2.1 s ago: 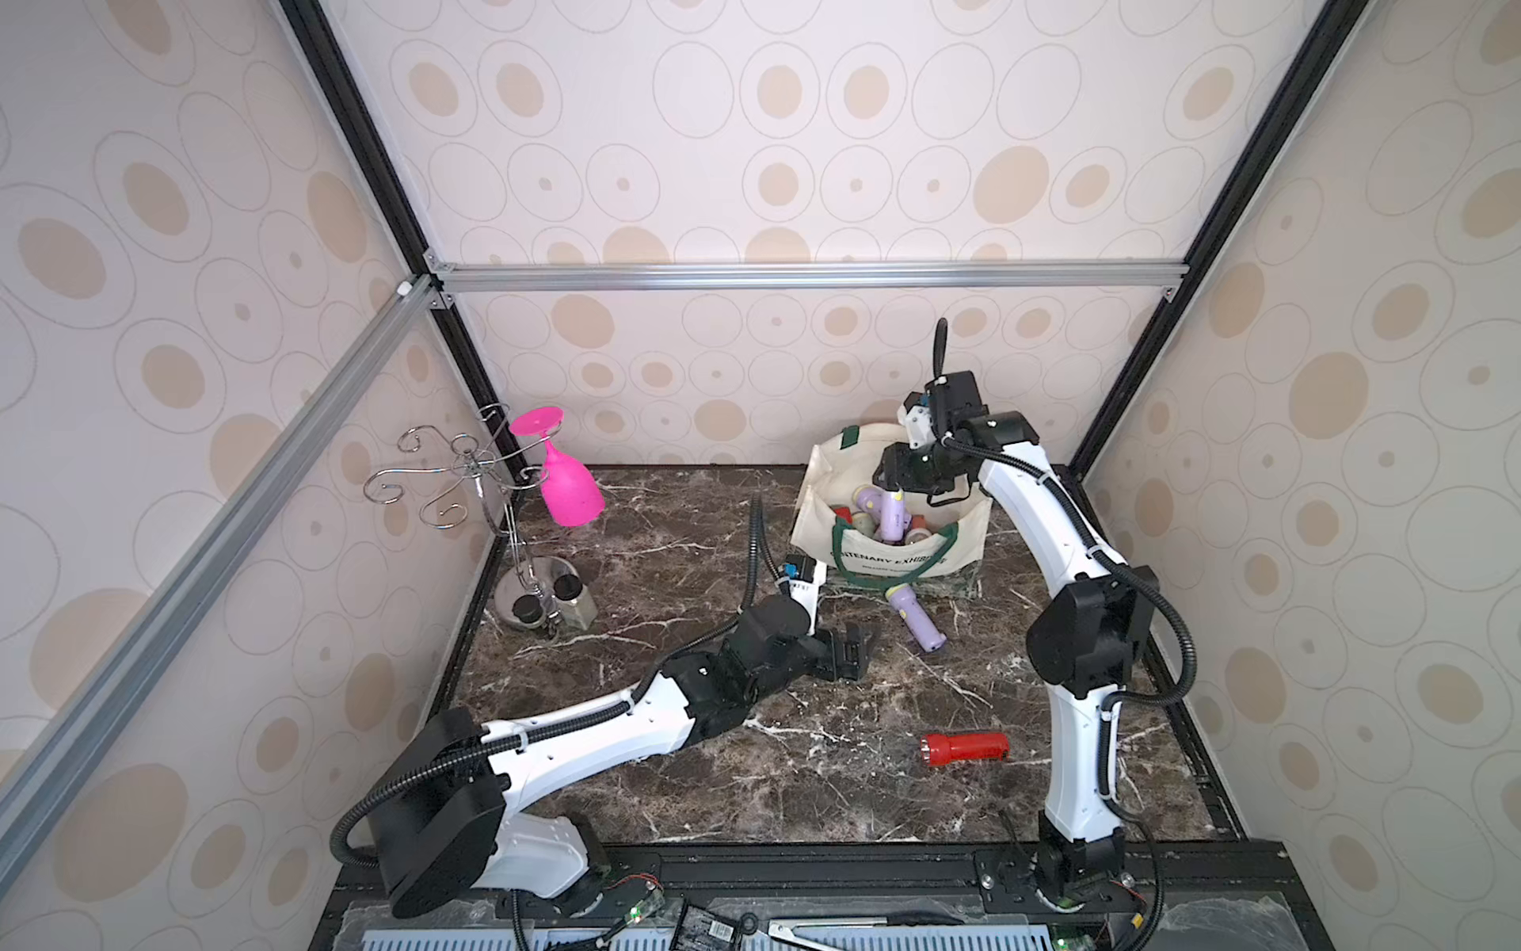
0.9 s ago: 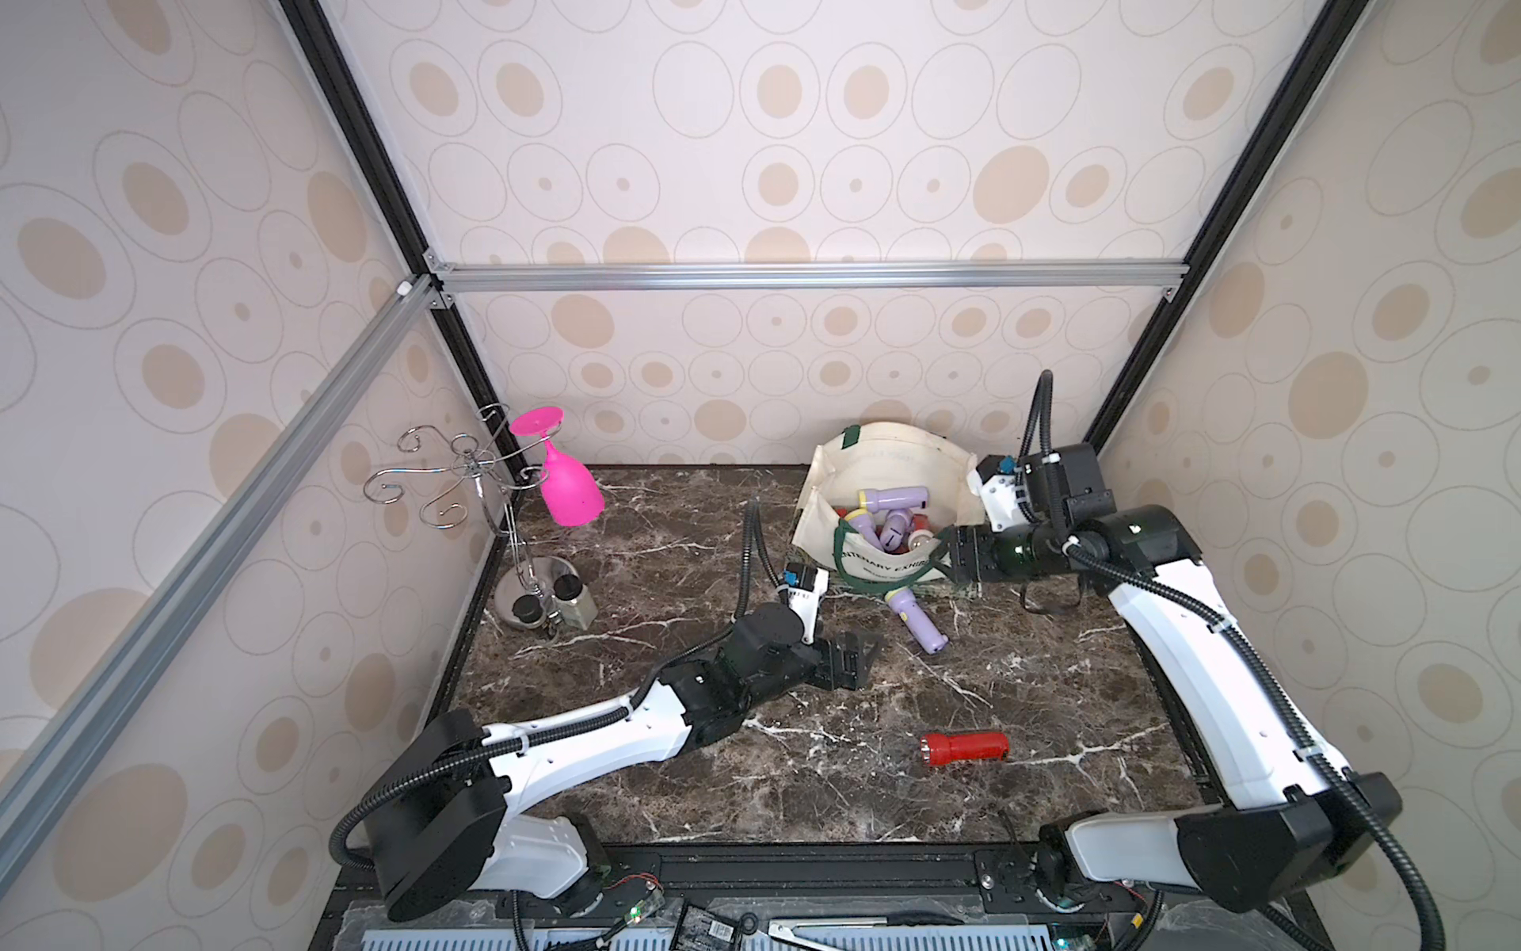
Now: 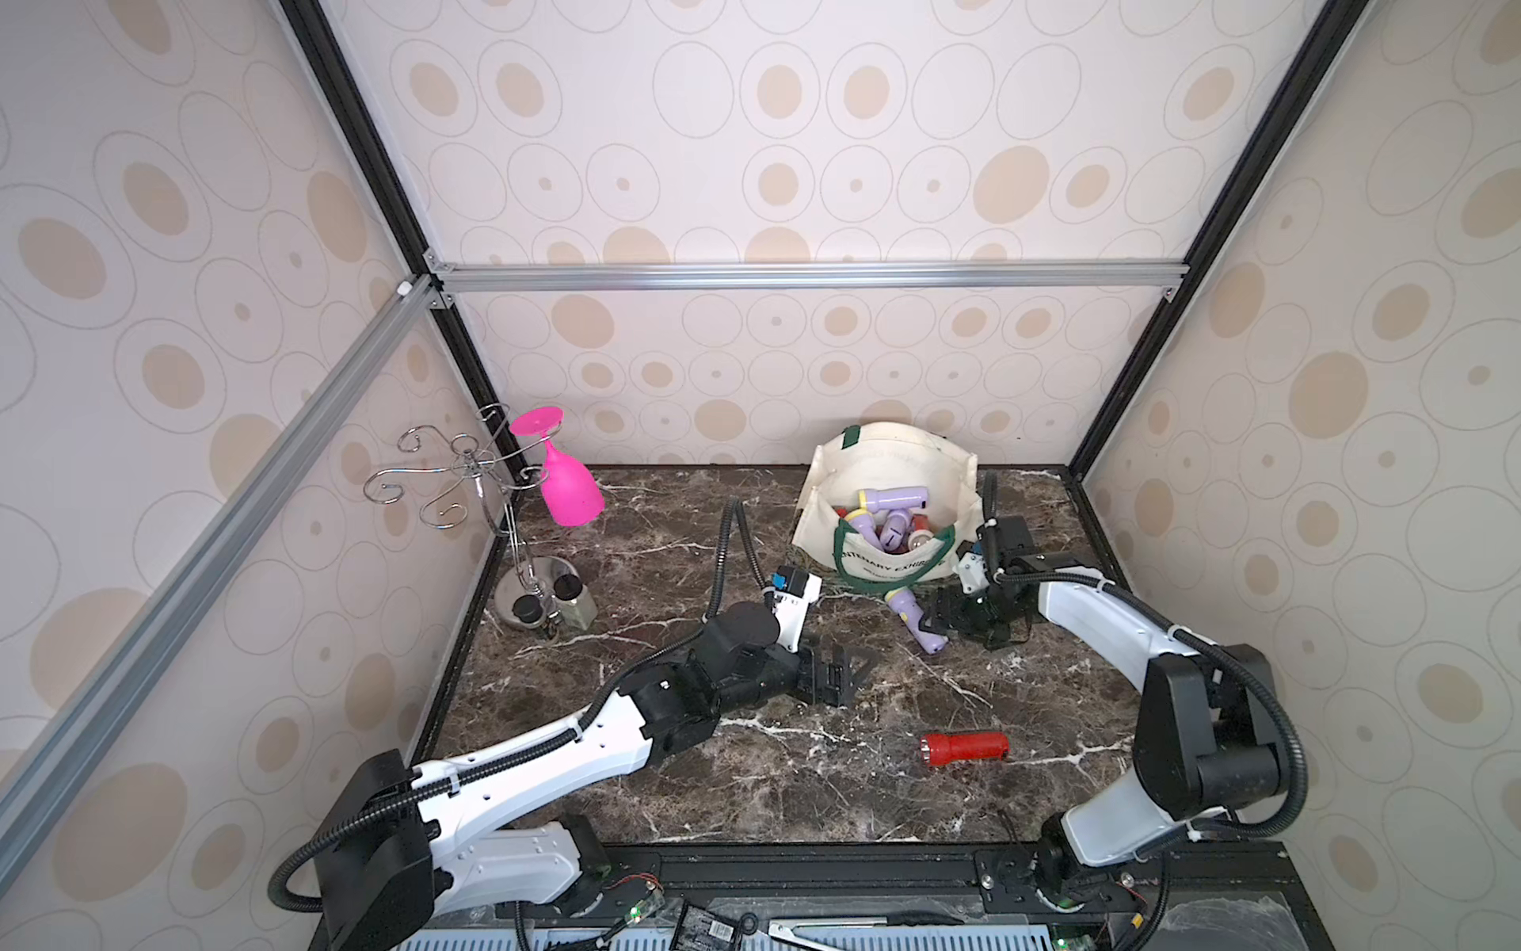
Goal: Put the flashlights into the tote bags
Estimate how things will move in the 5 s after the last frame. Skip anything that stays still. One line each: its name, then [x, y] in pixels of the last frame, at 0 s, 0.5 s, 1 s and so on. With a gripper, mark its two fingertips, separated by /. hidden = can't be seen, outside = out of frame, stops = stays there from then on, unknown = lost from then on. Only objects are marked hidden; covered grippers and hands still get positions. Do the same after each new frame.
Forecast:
purple flashlight: [915, 618] [915, 618] [927, 621] [941, 652] [949, 656] [952, 652] [950, 631] [950, 617] [948, 608] stops
left gripper: [860, 689]/[867, 659] [856, 692]/[865, 661] [851, 692]/[860, 661] [851, 692]/[858, 661] [850, 695]/[858, 664] [854, 691]/[862, 661] [891, 653]/[895, 624] [939, 605]/[936, 573] [960, 590]/[955, 559] stops
right gripper: [917, 630]/[929, 606] [910, 628]/[927, 609] [915, 632]/[934, 616] [928, 660]/[948, 645] [934, 663]/[956, 647] [934, 660]/[955, 647] [936, 654]/[944, 637] [938, 648]/[941, 627] [933, 637]/[936, 615] stops

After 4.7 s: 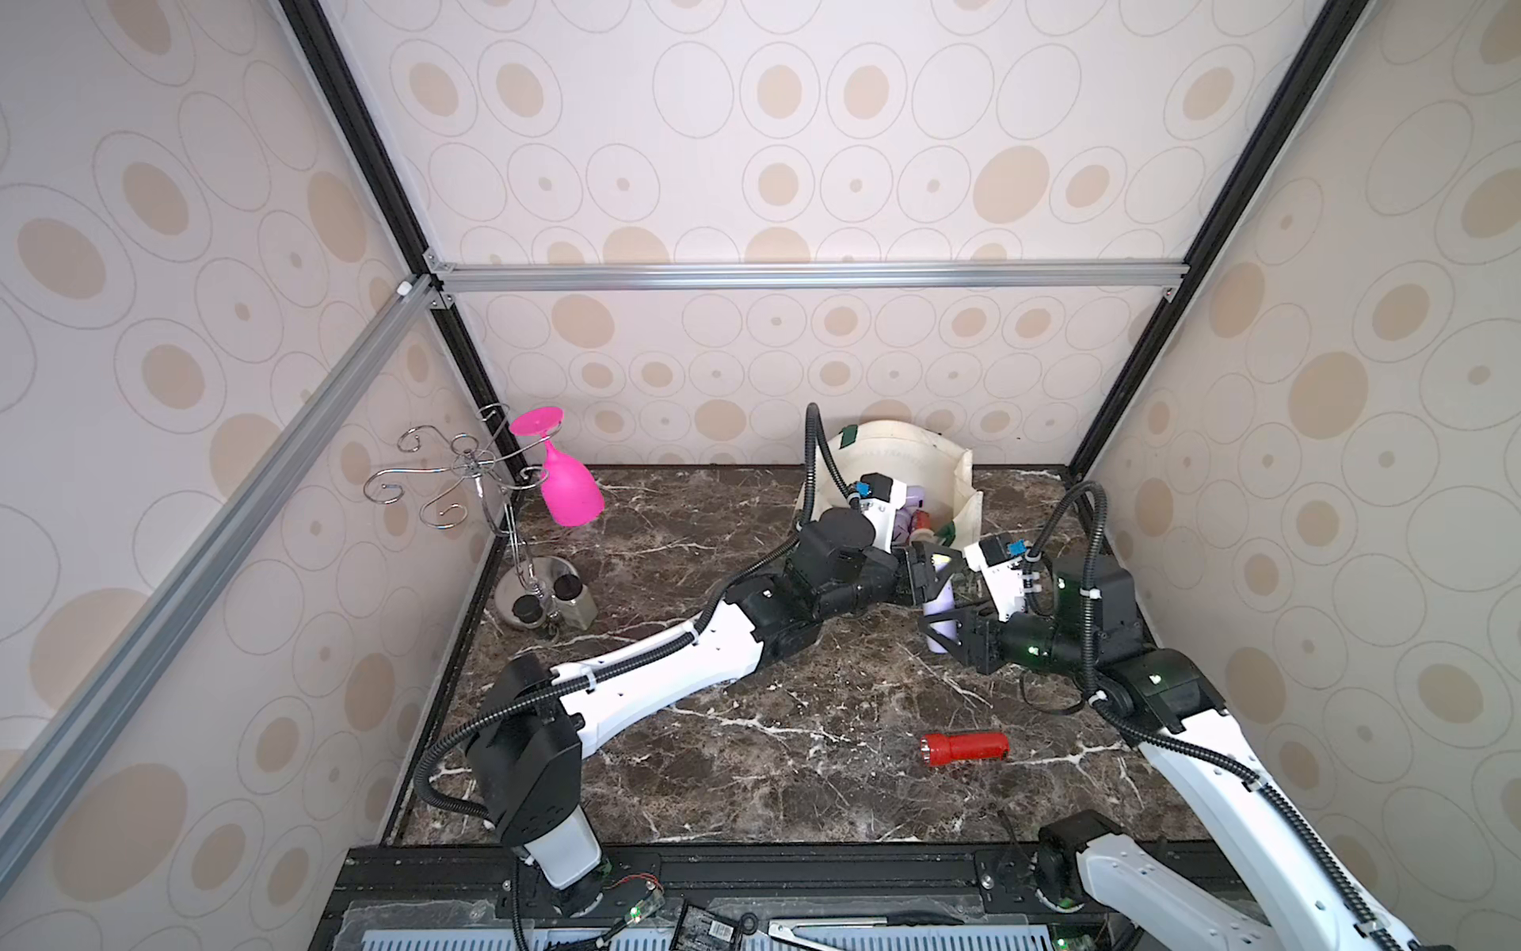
purple flashlight: [941, 606] [941, 606] [943, 598] [927, 560] [923, 502] [911, 486] [899, 516] [906, 531] stops
left gripper: [953, 585]/[946, 559] [951, 585]/[943, 566] [953, 577]/[946, 558] [941, 538]/[934, 521] [937, 484]/[923, 472] [928, 471]/[907, 462] [917, 497]/[890, 489] [923, 498]/[891, 488] [925, 510]/[910, 490] [904, 578]/[914, 544] [832, 662]/[846, 625]
right gripper: [924, 635]/[929, 613] [923, 636]/[929, 609] [928, 633]/[931, 605] [931, 630]/[934, 602] [938, 632]/[940, 604] [942, 633]/[944, 607] [943, 635]/[946, 609] [946, 633]/[949, 607] [956, 632]/[960, 608] [970, 650]/[977, 629] [981, 703]/[990, 680]

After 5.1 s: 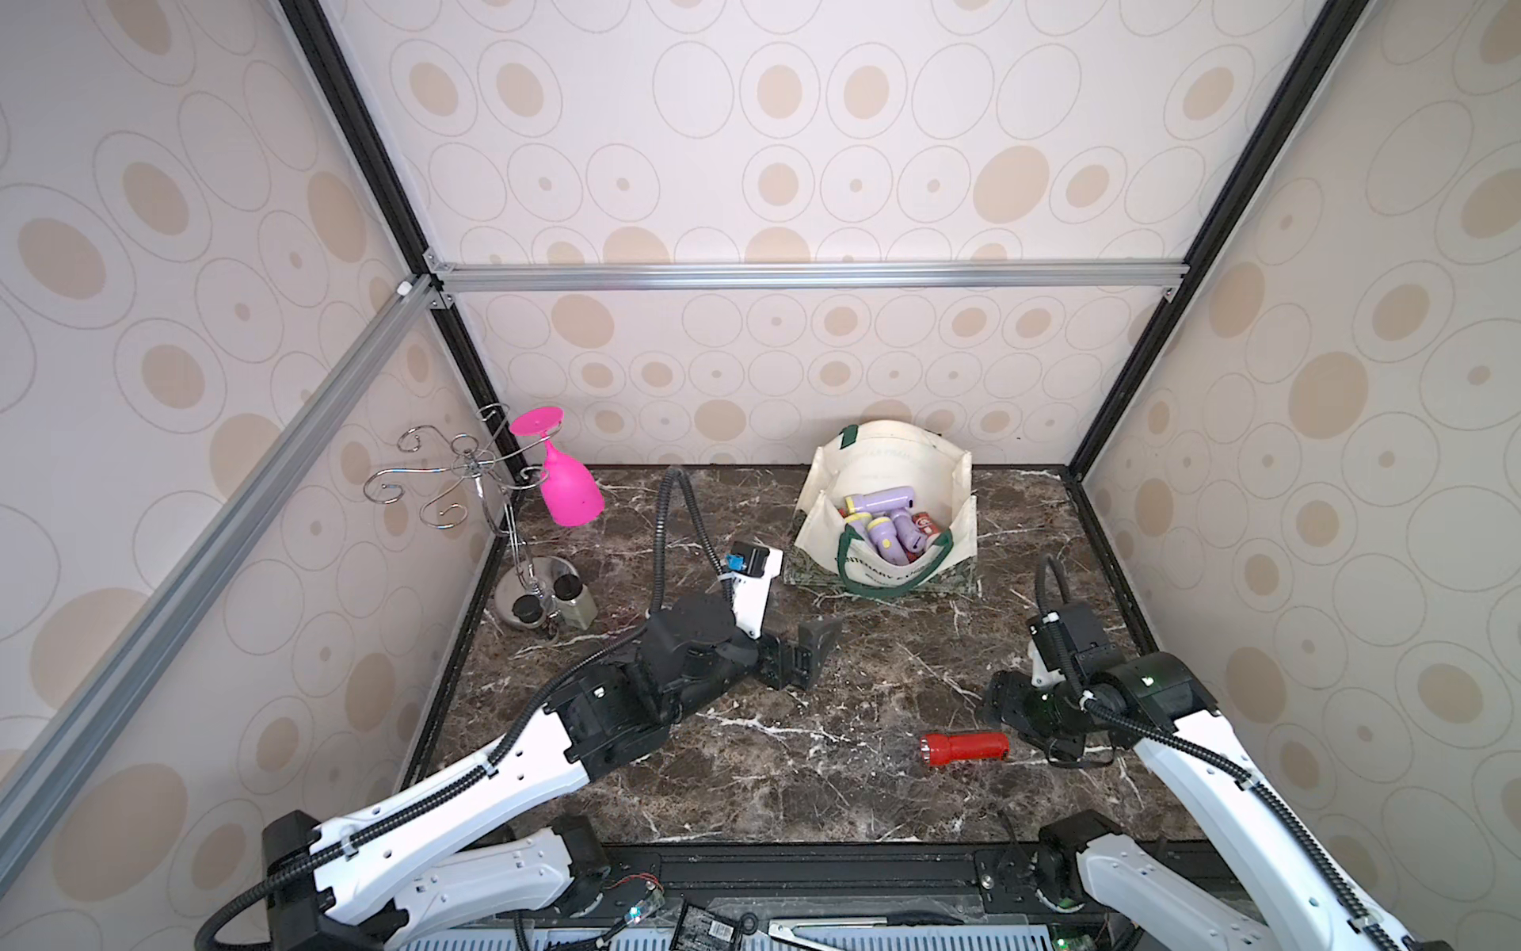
red flashlight: [965, 747] [965, 747] [965, 747] [965, 750] [971, 753] [945, 691] [917, 616] [898, 523] [890, 503] [884, 502] [876, 512]
left gripper: [822, 670]/[837, 632] [803, 700]/[824, 658] [795, 715]/[816, 673] [786, 728]/[809, 685] [779, 738]/[800, 693] [791, 732]/[811, 692] [815, 713]/[829, 678] [848, 675]/[856, 644] [848, 657]/[852, 626] [846, 648]/[851, 615] [841, 648]/[849, 613]
right gripper: [982, 711]/[991, 687] [979, 749]/[987, 721] [977, 759]/[973, 725] [971, 767]/[962, 731] [979, 764]/[958, 736] [943, 696]/[933, 672] [901, 616]/[905, 594] [879, 523]/[884, 502] [874, 498]/[889, 485] stops

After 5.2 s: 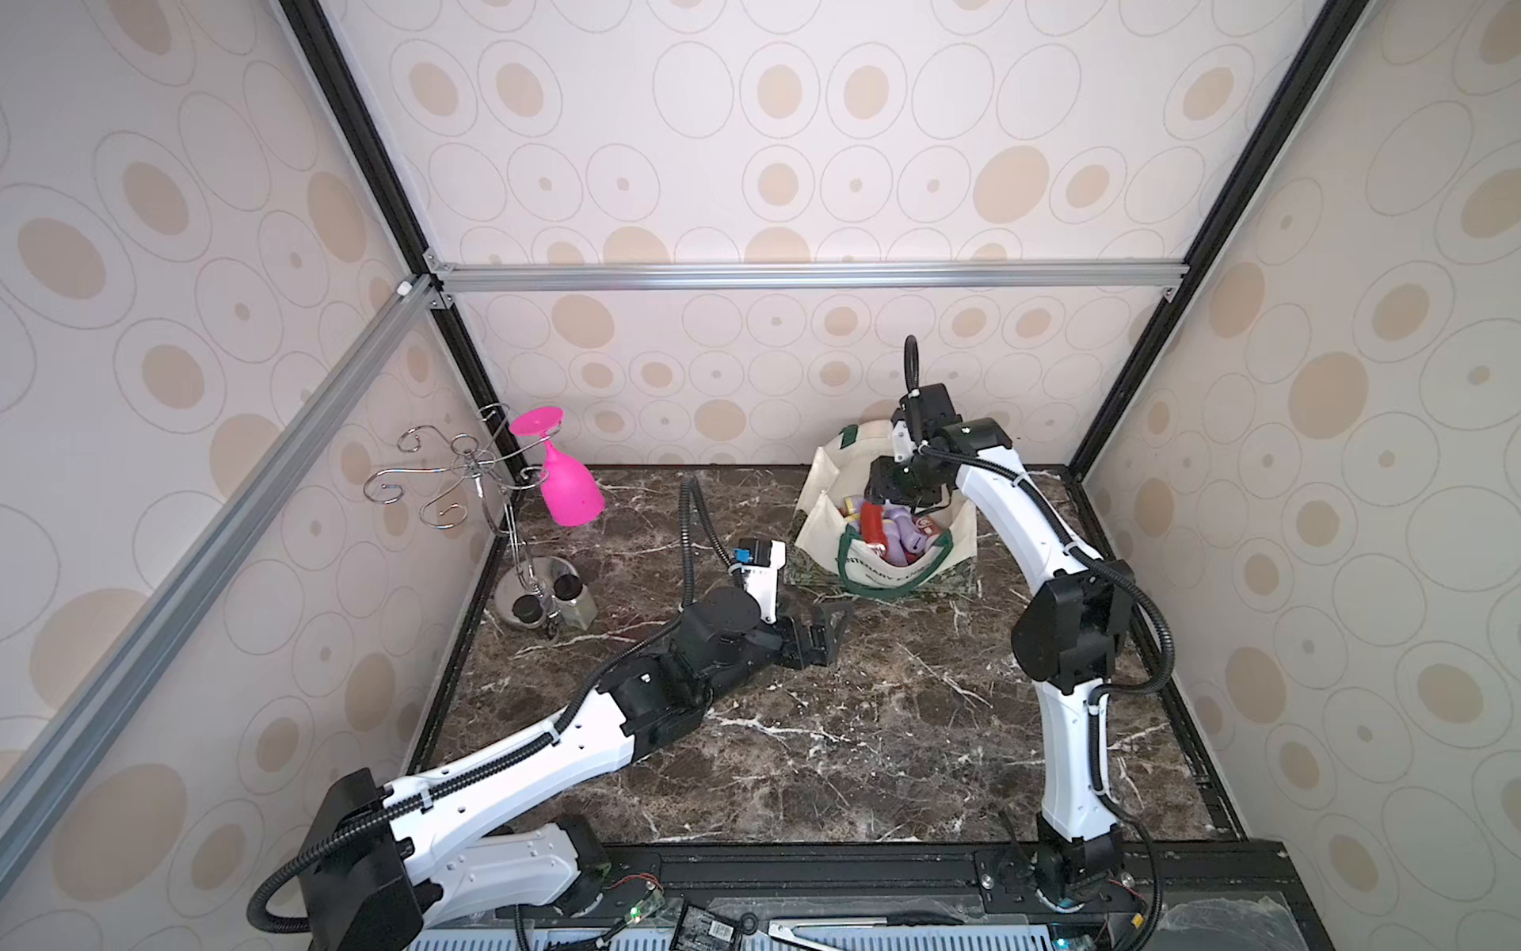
left gripper: [839, 649]/[848, 613] [828, 659]/[839, 621] [809, 673]/[821, 634] [764, 692]/[775, 650] [723, 694]/[719, 655] [692, 688]/[655, 663] [663, 681]/[588, 672] [647, 666]/[558, 665] [650, 629]/[566, 630] [639, 605]/[557, 609] [635, 604]/[549, 609]
right gripper: [865, 499]/[889, 485] [869, 499]/[885, 480] [879, 518]/[888, 493] [916, 589]/[920, 558] [955, 623]/[957, 590] [971, 647]/[974, 614] [982, 669]/[984, 636] [983, 669]/[986, 637] [974, 650]/[978, 621] [962, 637]/[969, 608] [958, 630]/[962, 602]

